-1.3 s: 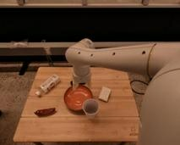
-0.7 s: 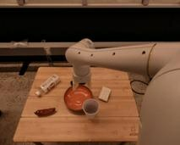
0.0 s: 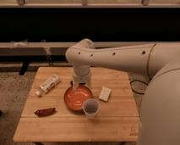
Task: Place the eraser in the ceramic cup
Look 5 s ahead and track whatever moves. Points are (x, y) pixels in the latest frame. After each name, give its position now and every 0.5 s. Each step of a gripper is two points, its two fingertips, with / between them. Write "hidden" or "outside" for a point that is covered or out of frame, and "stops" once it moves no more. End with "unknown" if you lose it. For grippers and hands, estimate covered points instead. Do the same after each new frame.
robot's right gripper: (74, 90)/(91, 88) (74, 90)/(91, 88) (74, 89)/(91, 87) (75, 82)/(90, 81) (76, 76)/(89, 76) (74, 77)/(87, 77) (76, 78)/(89, 79) (77, 80)/(89, 82) (77, 80)/(89, 82) (78, 80)/(84, 81) (80, 78)/(81, 79)

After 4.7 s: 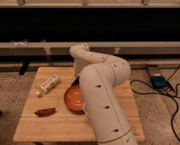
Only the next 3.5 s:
black rectangular eraser: (78, 80) (78, 78) (79, 71) (85, 74) (89, 81) (91, 87) (92, 94) (92, 98)
robot's right gripper: (79, 80)/(82, 80) (80, 76)/(81, 76) (82, 68)/(83, 68) (88, 71)/(89, 71) (92, 78)/(94, 78) (94, 86)/(96, 86) (90, 93)/(101, 91) (83, 96)/(102, 91)

